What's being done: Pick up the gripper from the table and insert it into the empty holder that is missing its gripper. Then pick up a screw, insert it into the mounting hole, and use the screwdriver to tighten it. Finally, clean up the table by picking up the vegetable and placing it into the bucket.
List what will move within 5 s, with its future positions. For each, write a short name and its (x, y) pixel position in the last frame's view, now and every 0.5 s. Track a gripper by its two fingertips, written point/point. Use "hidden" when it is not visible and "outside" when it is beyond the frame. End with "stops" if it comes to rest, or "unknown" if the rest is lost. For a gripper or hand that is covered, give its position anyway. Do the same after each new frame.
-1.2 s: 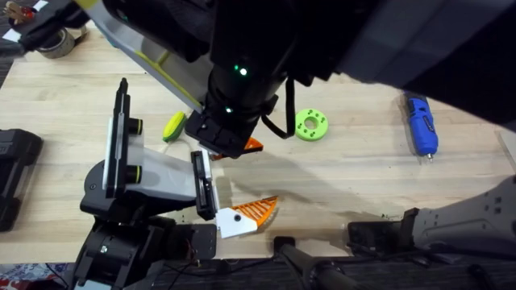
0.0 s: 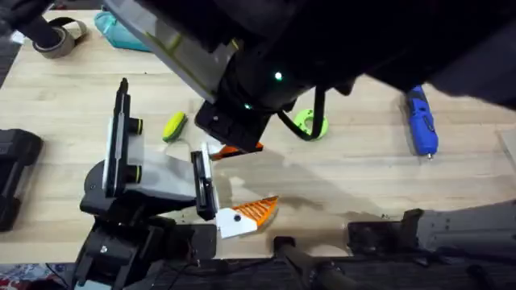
robot's right gripper: (222, 119)/(222, 119) (219, 125)/(219, 125) (223, 131)/(223, 131) (220, 130)/(220, 130) (219, 132)/(219, 132) (218, 132)/(218, 132) (215, 129)/(215, 129) (220, 131)/(220, 131) (216, 132)/(216, 132) stops

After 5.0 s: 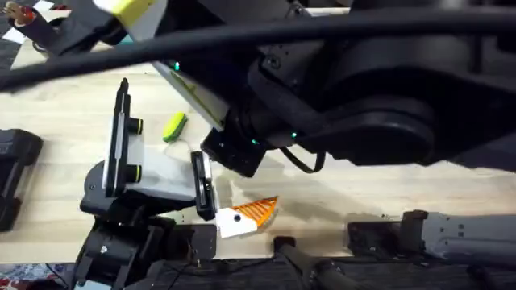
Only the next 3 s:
robot's right gripper: (218, 134)/(218, 134) (218, 136)/(218, 136) (219, 136)/(219, 136) (221, 139)/(221, 139) (221, 139)/(221, 139) (218, 143)/(223, 135) (210, 154)/(240, 110)

